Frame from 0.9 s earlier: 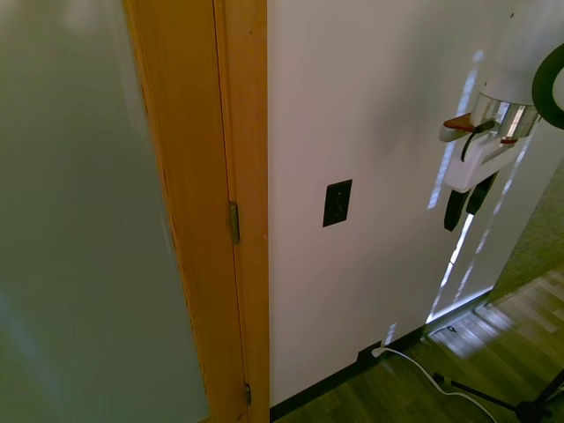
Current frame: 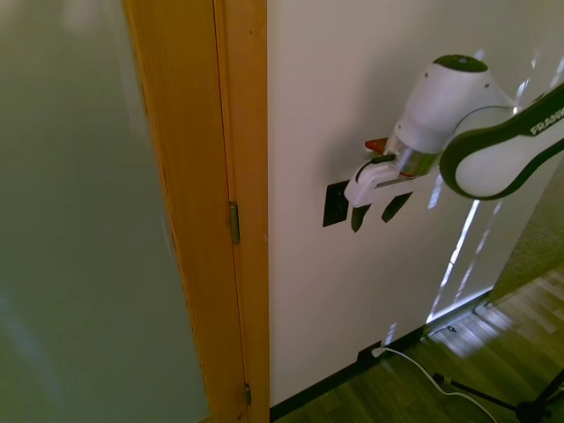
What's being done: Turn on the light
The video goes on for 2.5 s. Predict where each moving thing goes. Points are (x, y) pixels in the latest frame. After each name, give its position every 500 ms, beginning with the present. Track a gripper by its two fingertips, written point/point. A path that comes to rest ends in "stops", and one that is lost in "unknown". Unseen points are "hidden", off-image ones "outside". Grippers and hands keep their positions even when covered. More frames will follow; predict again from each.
robot gripper: (355, 232)/(386, 222) (346, 224)/(373, 216) (337, 216)/(360, 210) (337, 215)/(355, 209) (338, 213)/(350, 209) (338, 212)/(346, 209)

